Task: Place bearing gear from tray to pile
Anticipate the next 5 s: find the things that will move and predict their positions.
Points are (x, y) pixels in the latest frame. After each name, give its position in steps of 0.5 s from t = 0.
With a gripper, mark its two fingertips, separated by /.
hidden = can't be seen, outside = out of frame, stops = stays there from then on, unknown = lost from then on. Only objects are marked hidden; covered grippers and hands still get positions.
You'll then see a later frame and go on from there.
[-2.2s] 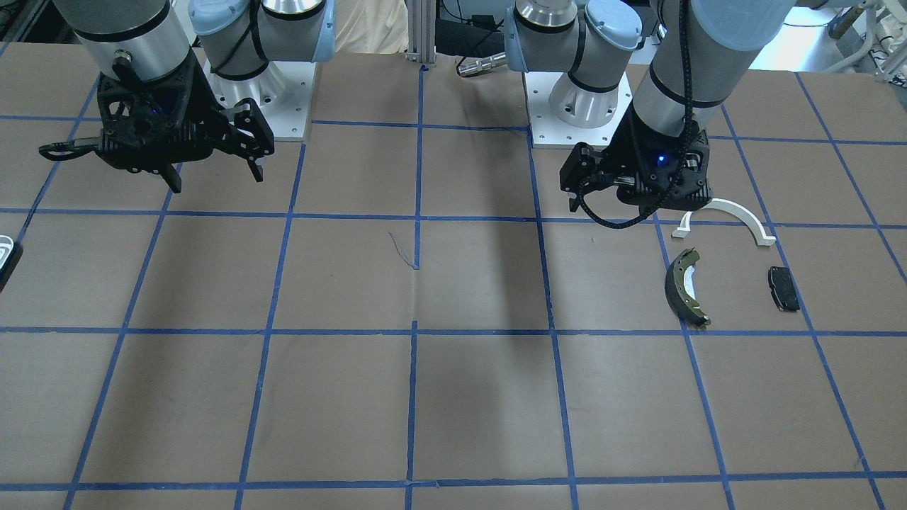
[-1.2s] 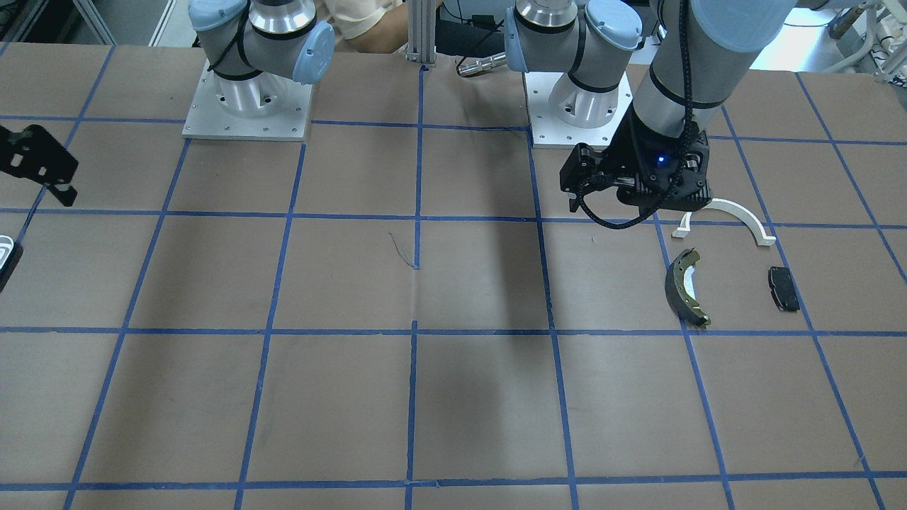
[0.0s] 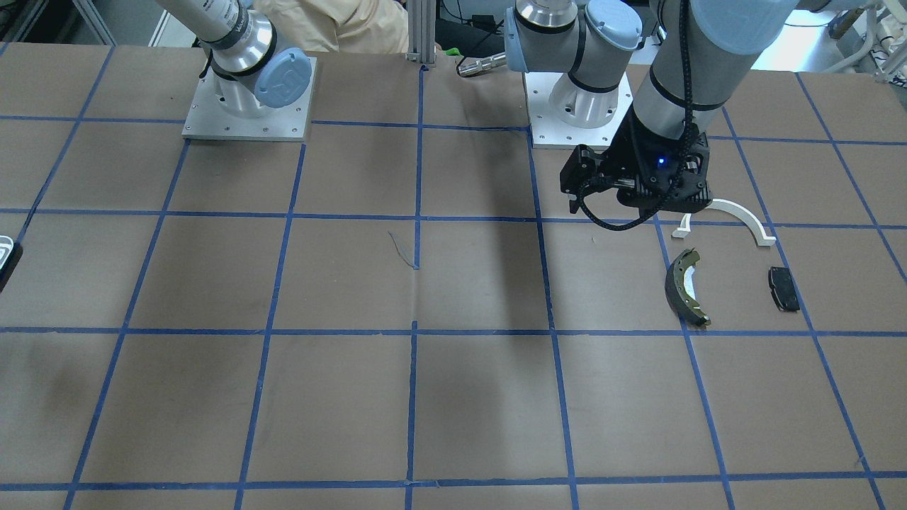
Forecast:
robot's right gripper: outside outside outside outside outside outside outside outside outside (218, 317)/(203, 319) (371, 293)/(357, 293)

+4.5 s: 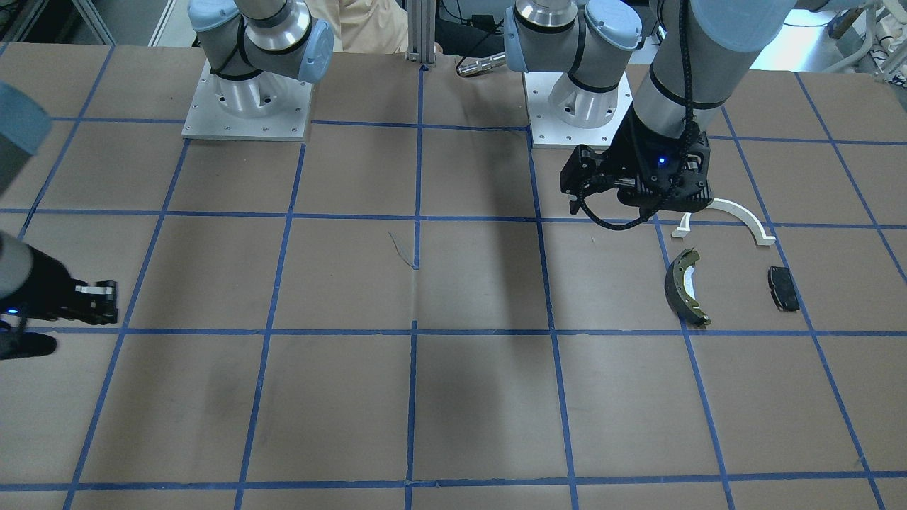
robot's left gripper: (637, 217)/(574, 210) (637, 219)/(573, 212) (636, 225)/(573, 218) (631, 239)/(569, 236) (594, 248)/(533, 245) (507, 266)/(451, 260) (460, 275)/(409, 267) (446, 285)/(398, 276) (440, 288)/(397, 280) (435, 288)/(401, 282) (425, 287)/(413, 285)
robot's right gripper: (230, 317)/(215, 318) (377, 291)/(364, 291) (419, 280)/(404, 281) (433, 283)/(402, 284) (323, 322)/(266, 322) (108, 333)/(42, 334) outside outside outside outside outside

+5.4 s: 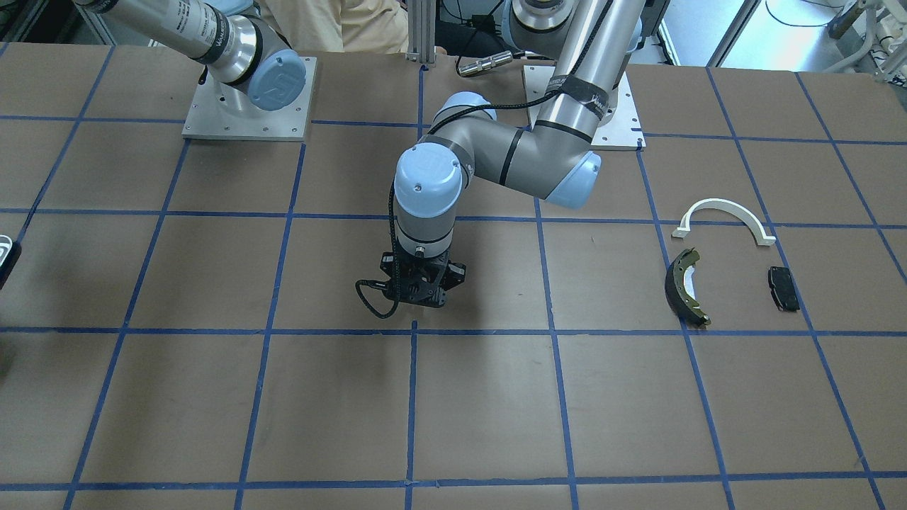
robot's left gripper: (429, 293)/(417, 291) (518, 328)/(504, 327) (660, 322)/(646, 323) (739, 297)/(726, 297) (752, 290)/(740, 290) (735, 287)/(723, 287) (725, 285)/(714, 285) (729, 286)/(712, 286) (778, 292)/(730, 289) (718, 300)/(660, 298) (586, 292)/(529, 288)
robot's right gripper: outside outside outside (157, 348)/(142, 348) (351, 319)/(337, 317) (442, 285)/(429, 282) (449, 290)/(426, 284) (367, 297)/(310, 289) (282, 210)/(213, 206) (270, 165)/(197, 160) (239, 170)/(158, 168)

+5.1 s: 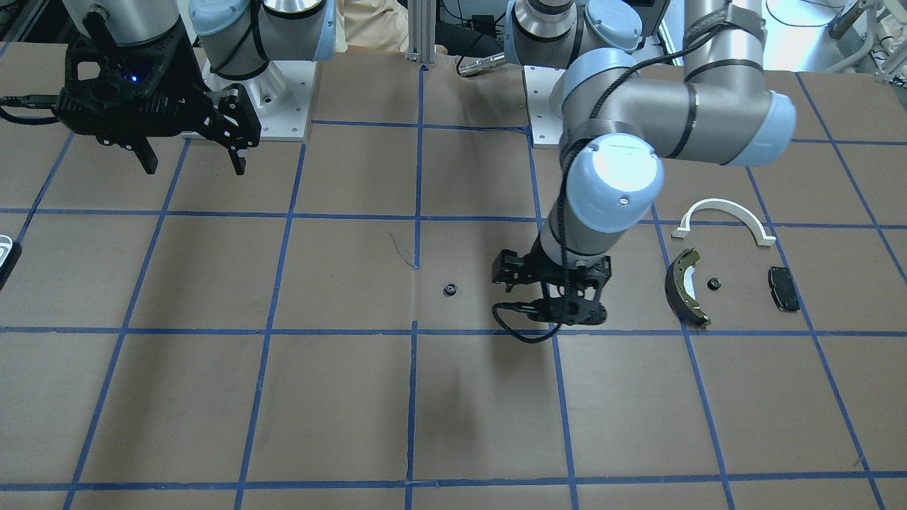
robot's left gripper: (569, 290)/(512, 286) (498, 287)/(446, 282) (485, 288)/(437, 283) (478, 289)/(434, 284) (472, 290)/(437, 286) (462, 294)/(447, 292) (494, 317)/(481, 315) (631, 330)/(616, 328) (742, 302)/(728, 301) (762, 287)/(750, 286) (751, 283)/(740, 281)

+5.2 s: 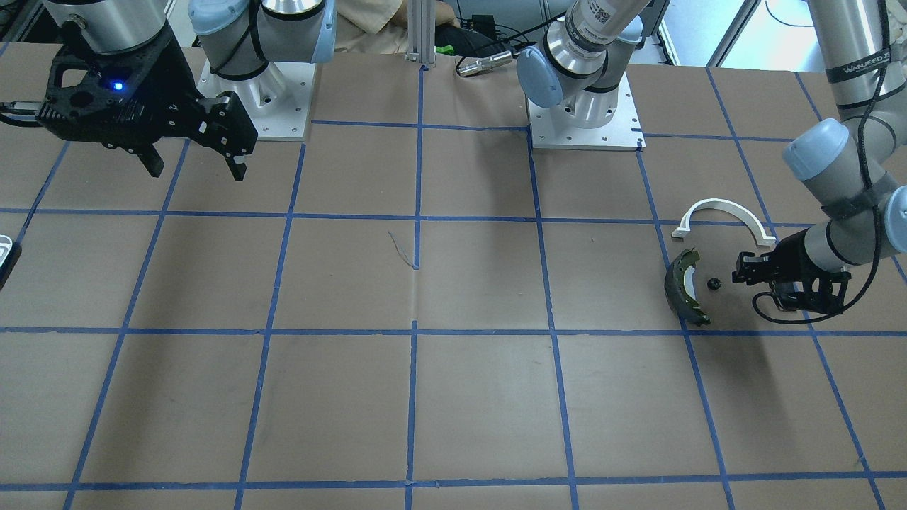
robot's left gripper: (743, 281)/(732, 279) (736, 281)/(725, 279) (731, 280)/(720, 278) (732, 281)/(721, 279) (741, 285)/(721, 282) (772, 284)/(726, 278) (781, 271)/(728, 267) (728, 247)/(666, 243) (686, 222)/(619, 216) (645, 202)/(581, 191) (637, 187)/(574, 177)
robot's right gripper: (238, 175)/(161, 170) (237, 175)/(160, 171) (237, 175)/(161, 171) (237, 175)/(160, 171) (237, 175)/(160, 171) (238, 174)/(161, 171) (238, 174)/(161, 171) (238, 174)/(161, 171) (236, 175)/(159, 171) (225, 183)/(144, 178) (224, 186)/(142, 180)

